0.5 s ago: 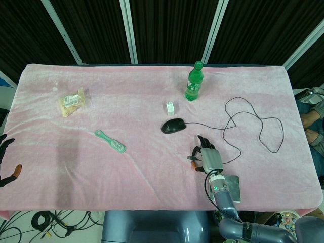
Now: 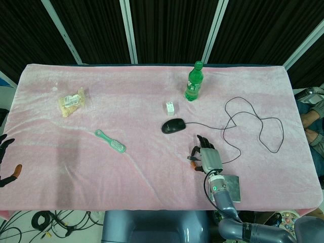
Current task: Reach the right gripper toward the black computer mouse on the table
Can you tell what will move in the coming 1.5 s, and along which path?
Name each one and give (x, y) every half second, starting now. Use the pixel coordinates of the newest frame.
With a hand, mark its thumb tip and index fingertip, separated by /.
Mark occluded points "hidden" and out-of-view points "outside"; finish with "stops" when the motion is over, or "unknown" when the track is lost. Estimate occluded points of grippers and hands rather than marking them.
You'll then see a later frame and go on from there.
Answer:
black mouse cable's USB plug: (192, 158) (192, 158) (193, 158) (191, 152)
right robot hand: (192, 161)/(192, 157) (193, 161)/(193, 157) (193, 161)/(193, 158) (192, 154)/(192, 151)

